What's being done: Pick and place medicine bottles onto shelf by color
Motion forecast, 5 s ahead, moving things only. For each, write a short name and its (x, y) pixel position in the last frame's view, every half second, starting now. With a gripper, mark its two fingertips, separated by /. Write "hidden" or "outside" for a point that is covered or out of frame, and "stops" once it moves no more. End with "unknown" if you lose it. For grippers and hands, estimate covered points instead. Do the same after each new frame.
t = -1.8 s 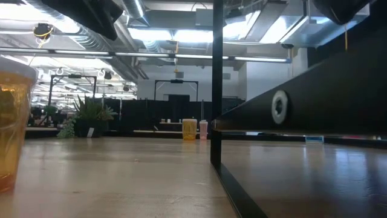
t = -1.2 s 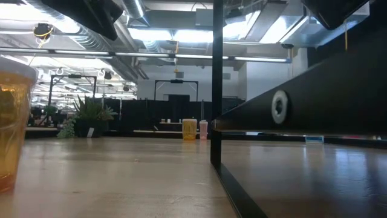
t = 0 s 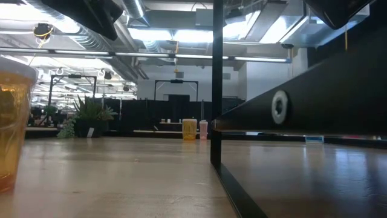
robot's left gripper: (113, 38)/(100, 31) (113, 38)/(100, 31) (113, 38)/(100, 31) (113, 38)/(100, 31) (119, 44)/(113, 36) (52, 68)/(40, 59) outside outside outside outside outside
robot's right gripper: outside outside outside outside outside (263, 8)/(264, 15) (249, 5)/(251, 16) outside outside outside outside

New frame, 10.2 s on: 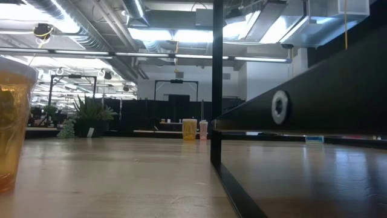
white melatonin bottle with blue label: hidden hidden (2, 51) (67, 59) (107, 62) (148, 65) (189, 68) (196, 98) (201, 114) stops
robot's left gripper: outside outside outside (77, 59)/(61, 50) (123, 57)/(115, 52) (153, 58)/(147, 53) (194, 68)/(191, 65) (201, 97)/(198, 95) (208, 108)/(206, 107) stops
robot's right gripper: outside outside outside outside outside outside outside outside outside (290, 3)/(289, 12) (288, 5)/(286, 14)

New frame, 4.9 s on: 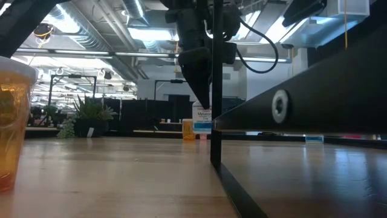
white melatonin bottle with blue label: (204, 113) (203, 119) (202, 124) (205, 126) stops
robot's left gripper: (207, 109)/(206, 108) (207, 110)/(206, 109) (207, 115)/(206, 114) (210, 122)/(210, 120) (207, 114)/(207, 112) (204, 88)/(205, 86) (199, 45)/(197, 37) (173, 17)/(169, 4) (134, 0)/outside outside outside
robot's right gripper: (288, 6)/(286, 15) (288, 5)/(286, 14) (288, 5)/(286, 14) (287, 4)/(285, 14) (287, 4)/(285, 14) (291, 2)/(288, 13) (293, 0)/(289, 12) outside/(286, 11) outside/(261, 3) (235, 22)/(232, 29) (213, 58)/(214, 62)

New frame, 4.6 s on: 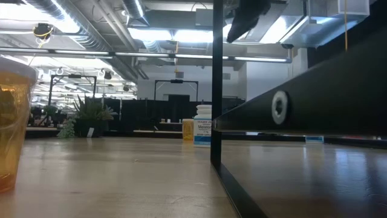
robot's right gripper: (230, 28)/(229, 34) (213, 66)/(214, 70) (209, 76)/(211, 82) (208, 76)/(211, 81) (205, 75)/(208, 81) (199, 71)/(203, 79) (204, 77)/(207, 83) (202, 92)/(205, 96) (203, 100)/(206, 103) (205, 118)/(208, 119) (205, 118)/(207, 119)

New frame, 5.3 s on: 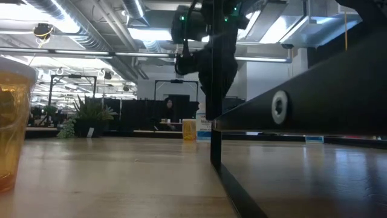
white melatonin bottle with blue label: (207, 122) (229, 83) (258, 35) (284, 1) (364, 1) hidden hidden hidden hidden hidden hidden
robot's right gripper: (208, 112)/(209, 113) (228, 67)/(224, 73) (260, 18)/(254, 29) outside outside outside outside outside outside outside outside

